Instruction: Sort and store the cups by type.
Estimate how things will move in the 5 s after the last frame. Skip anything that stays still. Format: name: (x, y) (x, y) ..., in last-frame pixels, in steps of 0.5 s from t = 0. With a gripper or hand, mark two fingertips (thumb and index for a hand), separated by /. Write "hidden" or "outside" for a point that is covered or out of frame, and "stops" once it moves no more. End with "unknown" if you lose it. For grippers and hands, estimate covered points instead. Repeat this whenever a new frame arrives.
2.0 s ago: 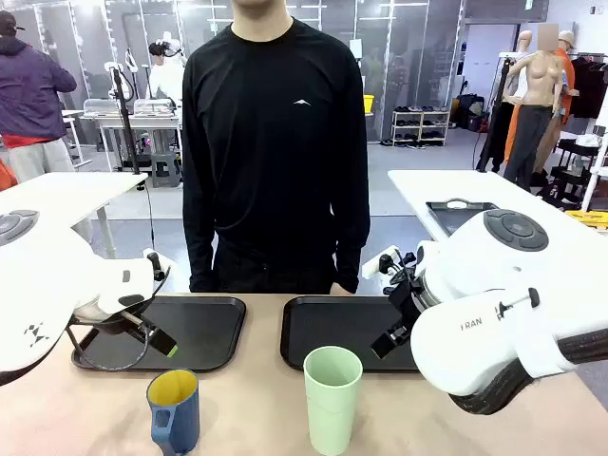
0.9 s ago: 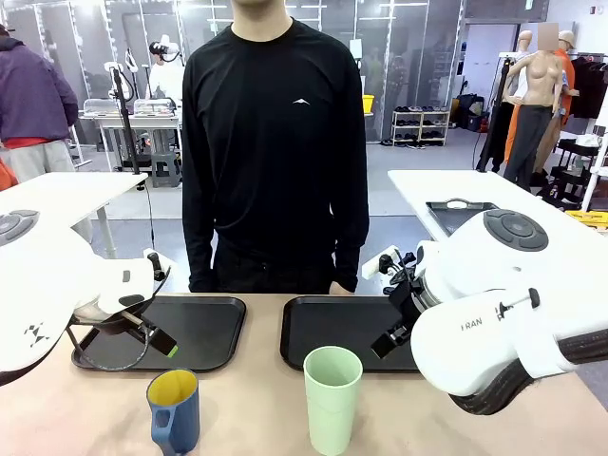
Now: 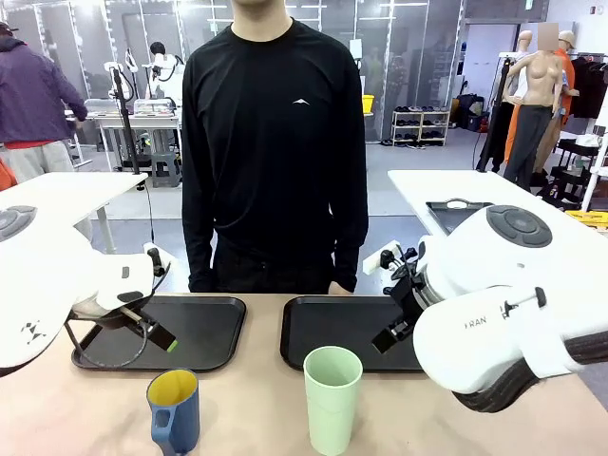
hand on the right: (329, 303)/(334, 317) (329, 303)/(334, 317) (329, 303)/(334, 317) (329, 303)/(334, 317) (329, 303)/(334, 317) (329, 303)/(334, 317) (328, 303)/(334, 317) (328, 303)/(333, 317) (322, 200)/(334, 200) (313, 129)/(332, 127) (298, 259)/(321, 300)
robot's left gripper: (171, 345)/(142, 324) (166, 293)/(135, 271) (155, 256)/(119, 232) (155, 261)/(119, 236) (129, 282)/(94, 262) (102, 312)/(68, 296) (101, 314)/(66, 302) stops
robot's right gripper: (412, 323)/(379, 347) (430, 269)/(393, 295) (447, 223)/(402, 252) (449, 225)/(403, 254) (467, 253)/(424, 278) (489, 287)/(448, 304) (486, 298)/(447, 312) stops

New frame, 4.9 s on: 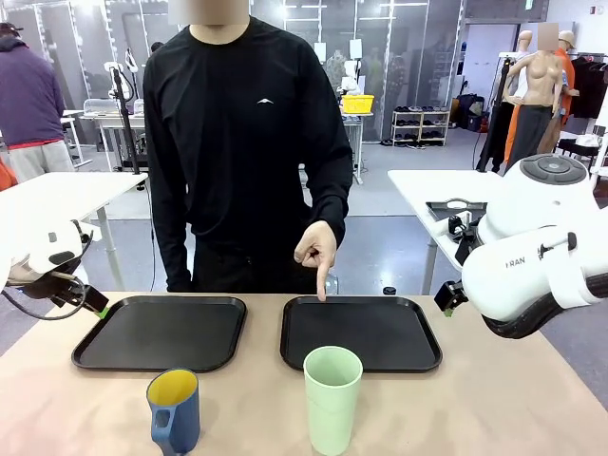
robot's right gripper: (487, 297)/(448, 311) (487, 297)/(448, 311) (487, 297)/(448, 311) (487, 297)/(448, 311) (499, 302)/(467, 325) (505, 306)/(486, 339) (504, 304)/(484, 336) (495, 317)/(486, 352) (490, 328)/(490, 365) (508, 349)/(513, 387) (488, 353)/(501, 395)

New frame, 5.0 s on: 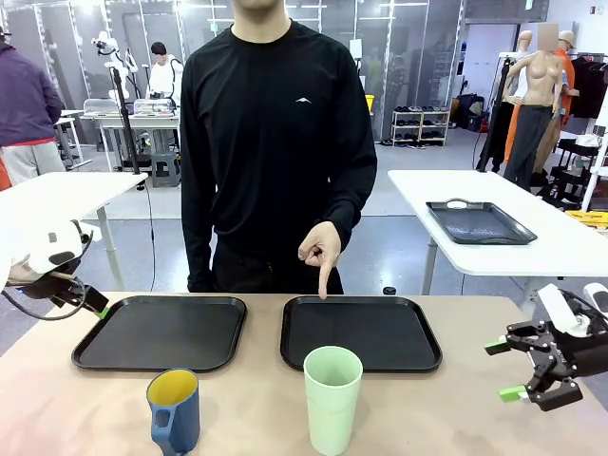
light green tumbler: (333, 400) (333, 400) (333, 400) (333, 400) (333, 400) (333, 400) (333, 400) (326, 400) (322, 401) stops
robot's right gripper: (488, 353)/(501, 395) (477, 354)/(496, 397) (471, 349)/(491, 390) (469, 348)/(488, 389) (426, 364)/(447, 407) (384, 366)/(403, 409) (357, 381)/(377, 425) (332, 388)/(350, 431) (319, 385)/(335, 426) (312, 389)/(329, 429) (301, 396)/(319, 437)

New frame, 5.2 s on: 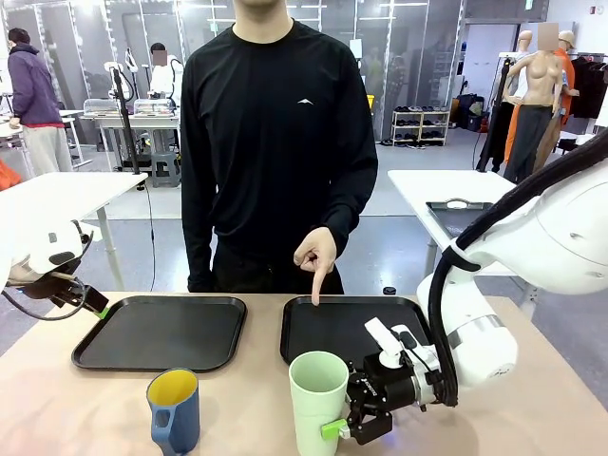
light green tumbler: (318, 404) (315, 399) (321, 394) (332, 382) (333, 380) (333, 381) (333, 381) (333, 381) (333, 381) (333, 381) (334, 368)
hand on the right: (297, 263)/(315, 305) (300, 263)/(316, 296) (316, 267)/(324, 271) (339, 294)/(345, 303) (338, 296)/(344, 307) (333, 248)/(341, 256) (327, 126)/(340, 125) (313, 233)/(337, 256) (310, 253)/(331, 289) (311, 249)/(331, 283) (313, 245)/(331, 280)
robot's right gripper: (300, 395)/(316, 433) (297, 396)/(308, 422) (305, 383)/(320, 421) (314, 368)/(329, 409) stops

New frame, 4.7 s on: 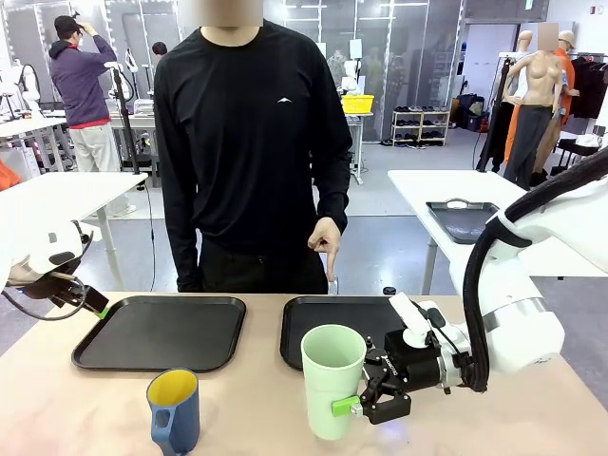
light green tumbler: (333, 381) (335, 360) (337, 325) (338, 279) (346, 276) (351, 287) (353, 293) (354, 298) (357, 299) (359, 299) (362, 298)
hand on the right: (312, 247)/(331, 281) (313, 244)/(332, 279) (314, 243)/(332, 279) (314, 244)/(331, 280) (314, 245)/(330, 281) (314, 246)/(330, 282) (313, 247)/(330, 283) (313, 248)/(330, 284) (320, 261)/(334, 289) (328, 277)/(339, 296) (336, 294)/(343, 303)
robot's right gripper: (315, 368)/(329, 409) (315, 364)/(330, 404) (326, 314)/(334, 344) (331, 267)/(334, 288) (339, 265)/(341, 285) (345, 277)/(346, 296) (347, 290)/(347, 309) (349, 291)/(349, 312) (354, 291)/(354, 313) (366, 286)/(366, 308) (383, 286)/(382, 306)

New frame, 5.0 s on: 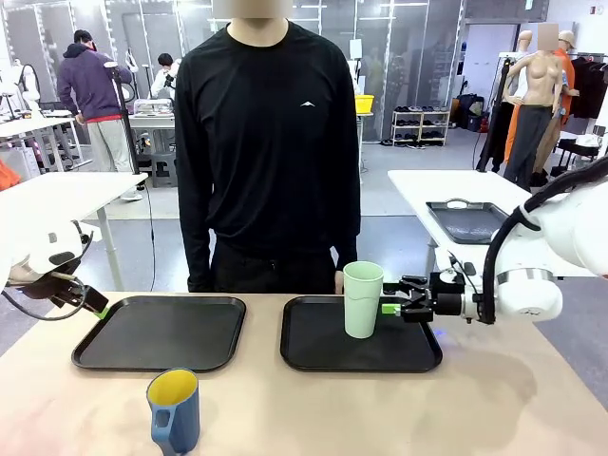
hand on the left: outside outside outside outside outside outside outside (209, 250)/(184, 292) (200, 272)/(180, 319) stops
hand on the right: (336, 294)/(343, 303) (337, 294)/(344, 303) (337, 294)/(344, 304) (336, 295)/(343, 305) (336, 296)/(342, 306) (334, 296)/(341, 306) (333, 295)/(339, 302) (327, 291)/(332, 296) (323, 285)/(326, 290) (324, 286)/(326, 291) (332, 292)/(336, 299)
robot's right gripper: (383, 286)/(382, 306) (405, 289)/(404, 308) (404, 289)/(403, 308) (404, 289)/(404, 308) (405, 288)/(404, 308) (435, 294)/(434, 321) (462, 322)/(461, 356) (464, 330)/(464, 367) stops

